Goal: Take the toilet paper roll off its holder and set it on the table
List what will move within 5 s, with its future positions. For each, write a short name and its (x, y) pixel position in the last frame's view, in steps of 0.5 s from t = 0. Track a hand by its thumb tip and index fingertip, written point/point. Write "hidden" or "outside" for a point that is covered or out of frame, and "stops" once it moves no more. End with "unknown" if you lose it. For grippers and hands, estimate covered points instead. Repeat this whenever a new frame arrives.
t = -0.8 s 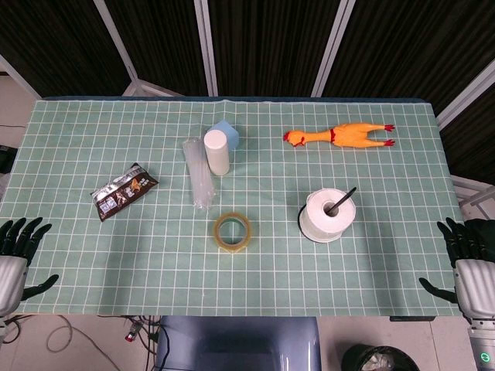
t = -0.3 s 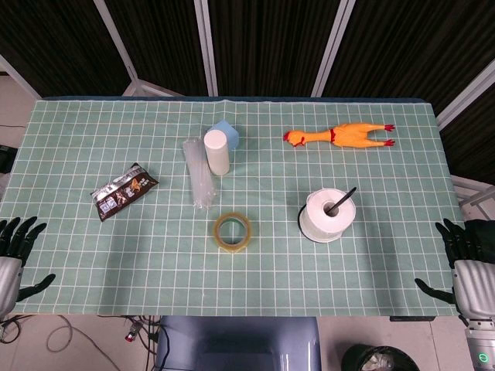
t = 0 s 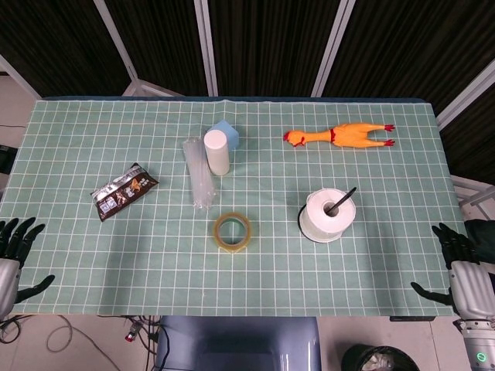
white toilet paper roll: (326, 216) (326, 216) (326, 216) (326, 216) (326, 216) (326, 216) (325, 215) (325, 211) (325, 210) (333, 199) (345, 178)
black wire roll holder: (326, 216) (326, 216) (326, 216) (326, 216) (326, 216) (326, 216) (325, 215) (325, 213) (325, 211) (326, 206) (330, 198)
right robot hand: (411, 284)/(432, 226) (399, 288)/(420, 230) (362, 259)/(388, 209) (340, 250)/(367, 208) (333, 237)/(363, 198) (324, 236)/(354, 197) (317, 234)/(348, 196) (314, 228)/(346, 194) (314, 227)/(346, 196) (322, 217)/(353, 186) (334, 199)/(368, 167)

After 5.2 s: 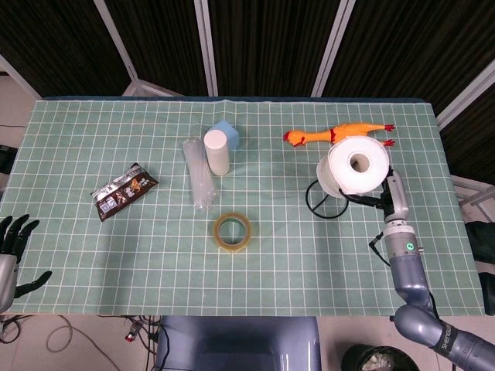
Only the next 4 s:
white toilet paper roll: (352, 168) (391, 127) (425, 138) (417, 199) (379, 231) (368, 222) (373, 230) (378, 233) (379, 233)
right robot hand: (340, 190)/(375, 157) (374, 155)/(418, 122) (406, 168)/(451, 130) (411, 230)/(448, 180) (371, 254)/(401, 217) (360, 242)/(391, 209) (366, 247)/(389, 205) (394, 234)/(423, 185) (399, 267)/(416, 211)

